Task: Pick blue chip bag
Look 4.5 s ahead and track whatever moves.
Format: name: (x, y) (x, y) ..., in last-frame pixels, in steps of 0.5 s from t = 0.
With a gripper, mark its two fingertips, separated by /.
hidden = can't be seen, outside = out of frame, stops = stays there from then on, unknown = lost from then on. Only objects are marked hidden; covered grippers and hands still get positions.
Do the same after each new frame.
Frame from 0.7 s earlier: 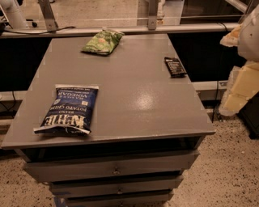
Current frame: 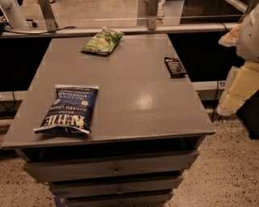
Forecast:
blue chip bag: (70, 110) (70, 110) (70, 110) (70, 110) (70, 110) (68, 110) (67, 109) (67, 107) (66, 106) (68, 100)
robot gripper: (221, 112)/(219, 42) (179, 119)/(184, 53) (138, 126)/(148, 64) (98, 134)/(115, 75) (72, 142)/(92, 85) (66, 142)/(85, 93) (64, 135)/(79, 99) (65, 126)/(76, 102) (66, 123)/(75, 103) (68, 116)/(78, 96)

